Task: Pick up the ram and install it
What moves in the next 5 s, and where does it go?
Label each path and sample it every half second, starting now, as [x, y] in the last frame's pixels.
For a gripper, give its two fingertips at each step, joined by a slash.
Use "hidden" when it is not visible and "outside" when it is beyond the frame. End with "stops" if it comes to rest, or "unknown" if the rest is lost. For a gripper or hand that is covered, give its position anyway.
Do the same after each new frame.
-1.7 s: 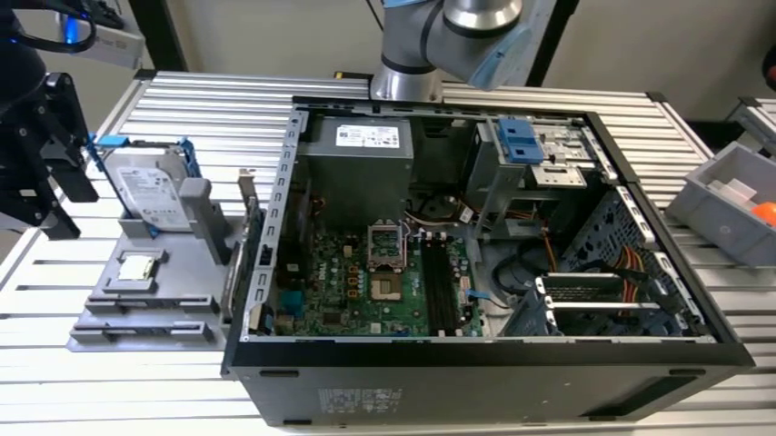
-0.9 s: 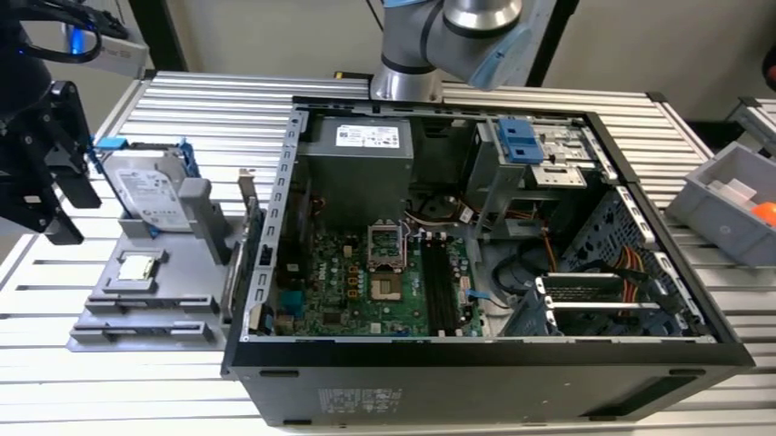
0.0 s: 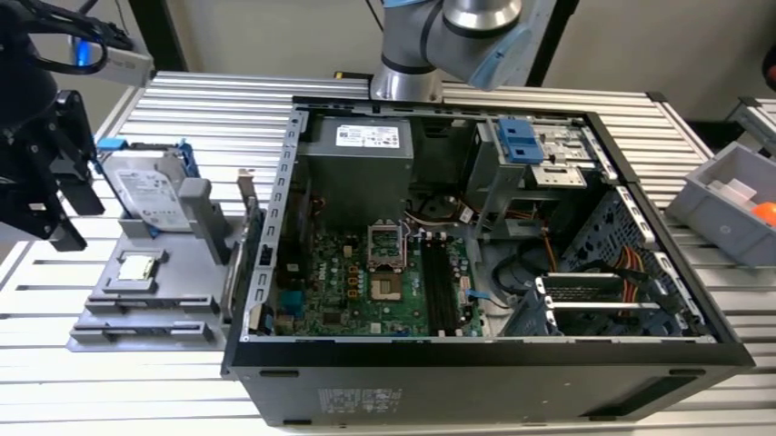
gripper: [95, 186]/[57, 261] [97, 190]/[58, 265] [99, 193]/[60, 267] [100, 197]/[62, 271] [102, 199]/[64, 274] [103, 202]/[65, 276] [104, 205]/[67, 279] [105, 207]/[69, 281] [107, 211]/[71, 284] [110, 214]/[73, 287] [112, 217]/[75, 290]

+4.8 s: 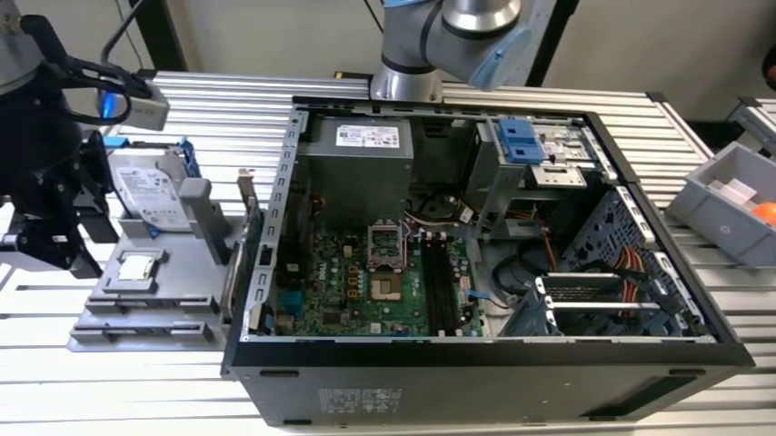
gripper: [111, 216]/[74, 289] [113, 220]/[77, 293] [115, 224]/[79, 296] [117, 228]/[82, 300] [118, 231]/[84, 303] [120, 235]/[86, 306] [122, 238]/[88, 309] [122, 238]/[88, 310] [122, 238]/[88, 310] [124, 229]/[95, 302] [123, 230]/[94, 304]

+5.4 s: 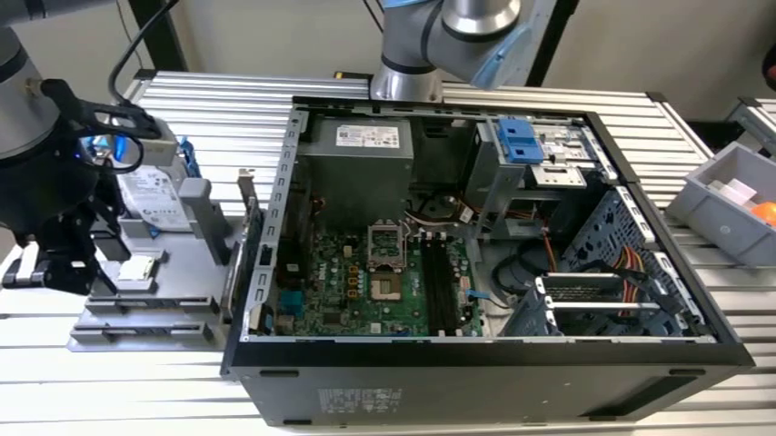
gripper: [122, 234]/[92, 309] [120, 239]/[90, 315] [120, 243]/[89, 320] [121, 245]/[91, 322] [122, 248]/[93, 324] [125, 250]/[96, 326] [127, 253]/[99, 329] [129, 255]/[101, 331] stops

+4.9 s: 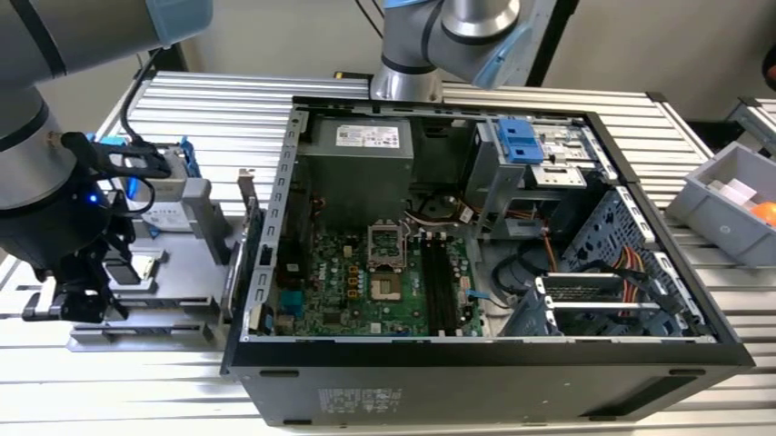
gripper: [133, 259]/[104, 335] [133, 260]/[105, 335] [134, 262]/[107, 337] [136, 265]/[109, 339] [138, 267]/[111, 342] [139, 268]/[112, 342] [139, 270]/[112, 343] [140, 272]/[113, 345] [142, 274]/[115, 347] [143, 277]/[117, 349] [146, 279]/[119, 351]

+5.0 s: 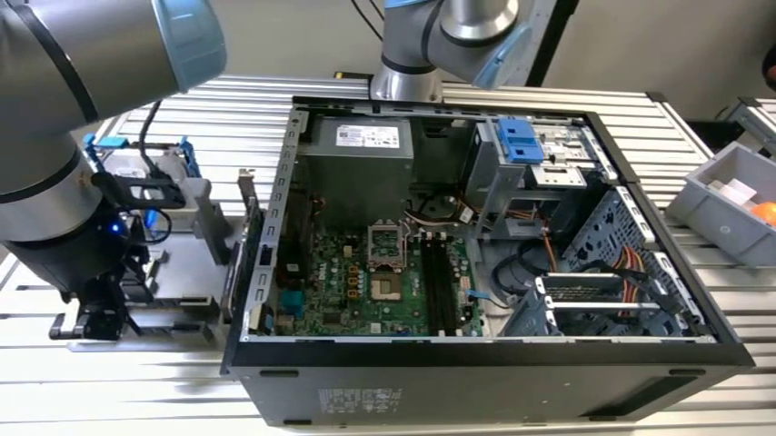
gripper: [146, 279]/[119, 351] [147, 281]/[121, 353] [149, 284]/[123, 355] [149, 286]/[124, 357] [150, 288]/[125, 359] [152, 291]/[127, 362] stops

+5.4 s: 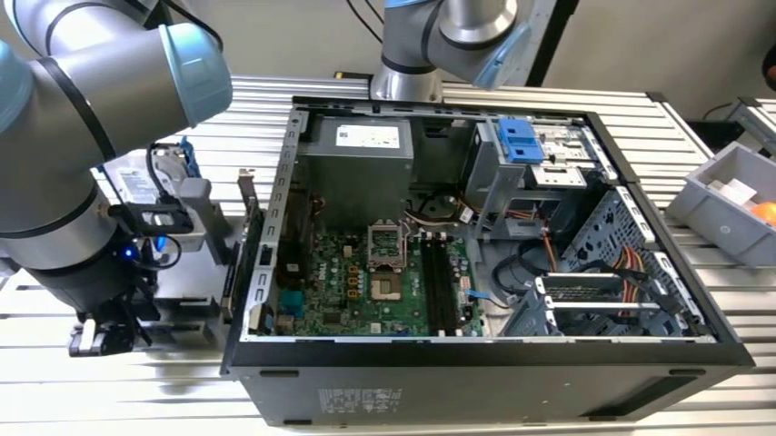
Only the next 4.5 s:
gripper: [154, 295]/[129, 365] [146, 333]/[146, 333] [146, 333]/[146, 333] [146, 333]/[146, 333] [146, 333]/[146, 333] [146, 333]/[146, 333] [146, 333]/[146, 333] [146, 333]/[146, 333] [144, 331]/[144, 331] [142, 328]/[142, 328]

